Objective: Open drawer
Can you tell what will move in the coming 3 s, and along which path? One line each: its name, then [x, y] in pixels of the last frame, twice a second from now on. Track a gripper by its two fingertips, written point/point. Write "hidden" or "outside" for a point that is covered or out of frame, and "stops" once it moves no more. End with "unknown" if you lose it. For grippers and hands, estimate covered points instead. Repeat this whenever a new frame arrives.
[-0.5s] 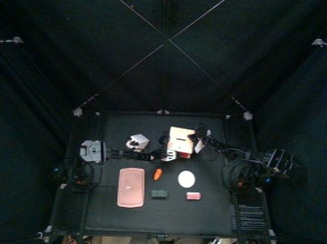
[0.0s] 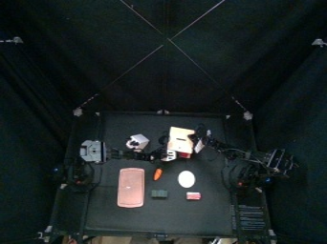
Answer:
wooden drawer with red front: [180, 148] [179, 151] [179, 154] [179, 157] [179, 158] [179, 160] [180, 162]
robot's left gripper: [179, 153]/[184, 154] [180, 158]/[185, 159] [178, 164]/[182, 165] [177, 168]/[182, 169] [177, 169]/[182, 170] [177, 171]/[184, 174] [175, 172]/[182, 175]

